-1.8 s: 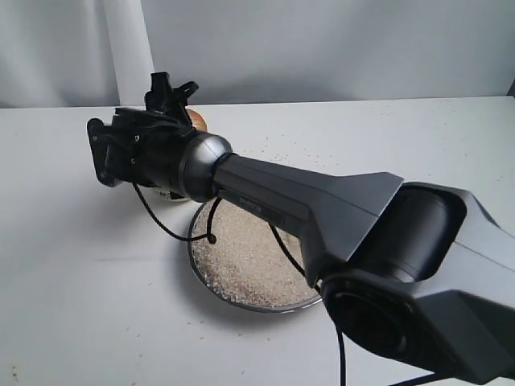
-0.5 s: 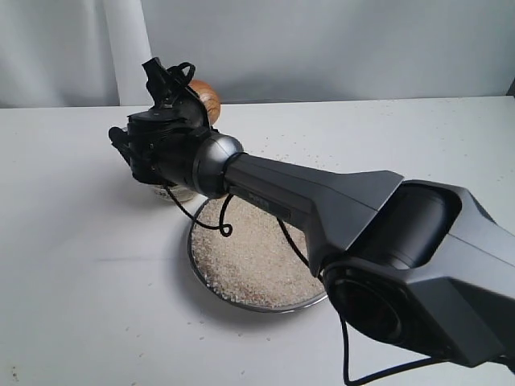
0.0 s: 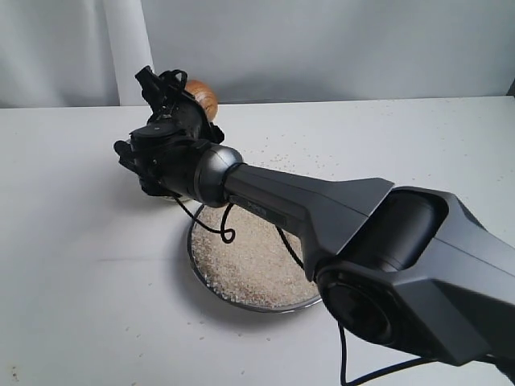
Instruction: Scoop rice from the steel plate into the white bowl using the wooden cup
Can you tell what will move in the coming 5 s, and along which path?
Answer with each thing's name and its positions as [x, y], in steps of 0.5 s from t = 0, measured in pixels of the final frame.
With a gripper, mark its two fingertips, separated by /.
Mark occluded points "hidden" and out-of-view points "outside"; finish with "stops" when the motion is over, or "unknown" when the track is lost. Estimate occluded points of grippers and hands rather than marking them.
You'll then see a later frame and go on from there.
wooden cup: [190, 108] [188, 100] [186, 94] [192, 107] [201, 106] [249, 147] [296, 188] [320, 214] [301, 218] [283, 217] [274, 221]
robot's right gripper: [207, 121]/[175, 84] [209, 109]/[171, 76] [206, 102]/[166, 71] [208, 120]/[179, 80] [201, 139]/[199, 83] [263, 189]/[261, 138] [328, 225]/[322, 175] [327, 247]/[321, 200] [301, 251]/[298, 204] [286, 253]/[277, 206] [275, 257]/[268, 209]

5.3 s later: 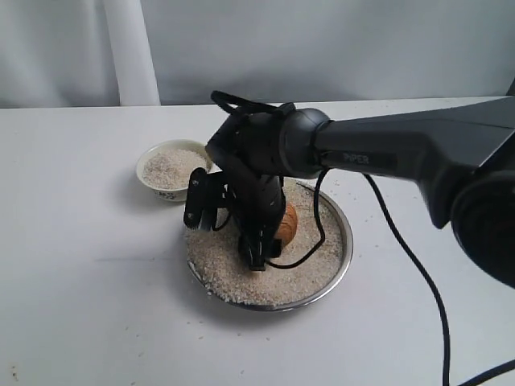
wooden cup: [270, 223] [271, 224] [273, 227] [268, 207] [252, 176] [222, 136] [196, 121] [183, 129] [186, 121] [194, 115] [204, 110]
robot's right gripper: [266, 260]/[266, 213] [250, 260]/[259, 216] [251, 260]/[267, 217] [242, 239]/[262, 198] [234, 198]/[257, 155] [186, 152]/[211, 107] [186, 141]/[199, 94] [198, 143]/[192, 94] [195, 141]/[176, 95] [209, 135]/[179, 95] [218, 131]/[192, 88]

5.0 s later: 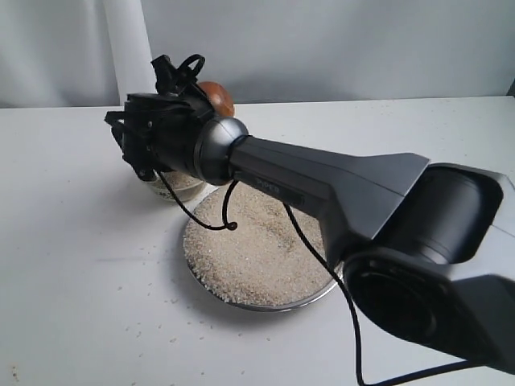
wooden cup: [204, 110] [262, 129] [309, 160] [301, 196] [290, 201] [279, 205] [273, 206] [267, 207] [263, 207] [253, 191] [243, 162]
robot's right gripper: [217, 132]/[192, 87] [267, 148]/[242, 101] [321, 190]/[300, 145] [312, 213]/[292, 170] [300, 220]/[282, 178] [287, 229]/[273, 185] [274, 237]/[265, 191] [263, 240]/[267, 195] [252, 241]/[265, 200] [231, 239]/[249, 200] [207, 186]/[230, 147]

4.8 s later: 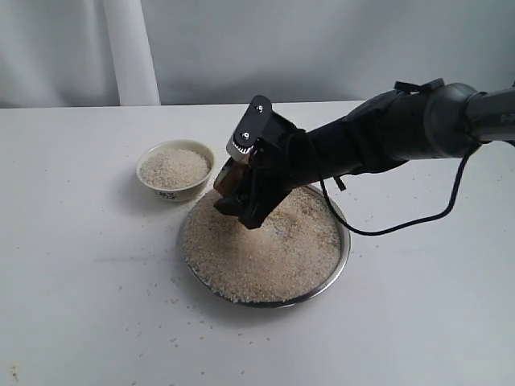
wooden cup: [246, 182] [239, 132] [221, 101] [210, 116] [186, 130] [185, 140] [216, 137] [216, 131] [207, 128] [201, 127] [201, 125]
robot's right gripper: [221, 210]/[241, 171] [210, 151]/[238, 112] [195, 109]/[224, 66] [191, 125]/[215, 80] [157, 143]/[184, 98] [149, 160]/[174, 115] [211, 153]/[220, 104] [226, 140]/[228, 92] [220, 140]/[216, 91] [205, 138]/[194, 91] [208, 140]/[189, 97]

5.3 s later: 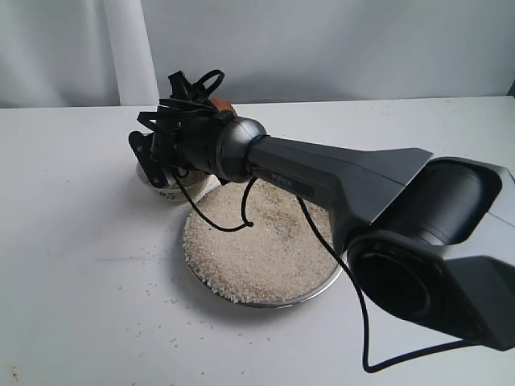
wooden cup: [207, 126] [191, 123] [180, 119] [175, 106] [179, 82] [206, 67] [315, 90] [430, 138] [414, 183] [402, 217] [398, 216]
robot's right gripper: [220, 147]/[199, 105] [200, 144]/[177, 102] [181, 138]/[153, 97] [183, 116]/[149, 75] [186, 105]/[173, 52] [183, 101]/[196, 37] [289, 130]/[315, 63] [376, 145]/[438, 116] [397, 206]/[458, 188] [367, 213]/[418, 197] [376, 210]/[427, 198]

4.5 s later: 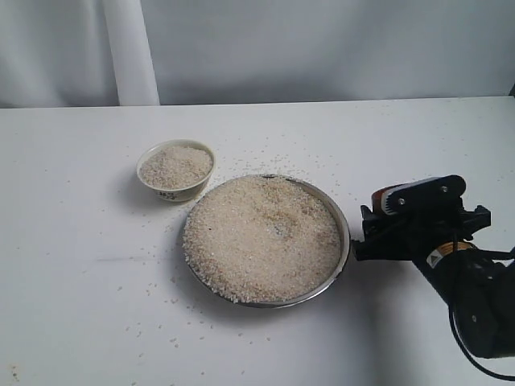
robot's right gripper: [367, 213]/[418, 197] [376, 210]/[427, 198] [362, 210]/[410, 196] [362, 208]/[411, 194] [365, 208]/[414, 196] [361, 206]/[415, 192] [363, 182]/[419, 169] [393, 107]/[437, 99] [497, 35]/[497, 35] outside outside

